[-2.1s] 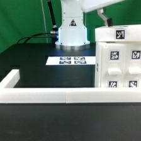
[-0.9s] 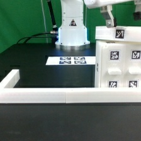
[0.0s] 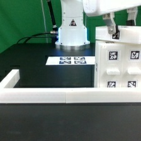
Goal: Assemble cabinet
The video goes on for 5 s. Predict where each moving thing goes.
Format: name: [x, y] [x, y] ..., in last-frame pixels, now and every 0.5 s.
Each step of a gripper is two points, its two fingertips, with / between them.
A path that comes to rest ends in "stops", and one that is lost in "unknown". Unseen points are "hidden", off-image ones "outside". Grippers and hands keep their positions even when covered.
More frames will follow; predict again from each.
white cabinet top: [119, 34] [122, 34] [123, 35] [122, 35] [120, 35] [119, 34] [119, 34] [119, 34] [119, 33] [119, 34] [119, 35]
gripper: [114, 33]/[130, 28] [114, 33]/[131, 28] [110, 33]/[133, 28] [112, 32]/[136, 28] [114, 31]/[136, 28] [118, 30]/[134, 29] [124, 30]/[129, 30] [128, 28]/[124, 30] [129, 28]/[123, 30] [133, 20]/[126, 21] [133, 18]/[129, 19]

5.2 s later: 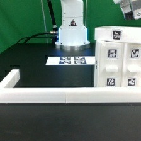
white cabinet top: [119, 35] [119, 35] [119, 35] [119, 35] [119, 35] [119, 35] [119, 35] [121, 35] [121, 35] [118, 36] [117, 35]
gripper: [129, 20]/[138, 18] [125, 21]/outside [120, 23]/outside [115, 24]/outside [119, 26]/outside [113, 34]/[132, 28] [114, 34]/[128, 30] [111, 34]/[130, 30] [109, 34]/[133, 31] [110, 33]/[133, 31] [112, 33]/[132, 32]

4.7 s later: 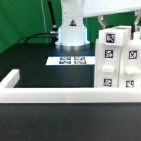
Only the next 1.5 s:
gripper: [111, 33]/[133, 31] [113, 33]/[130, 32] [122, 29]/[125, 30] [128, 27]/[124, 29]

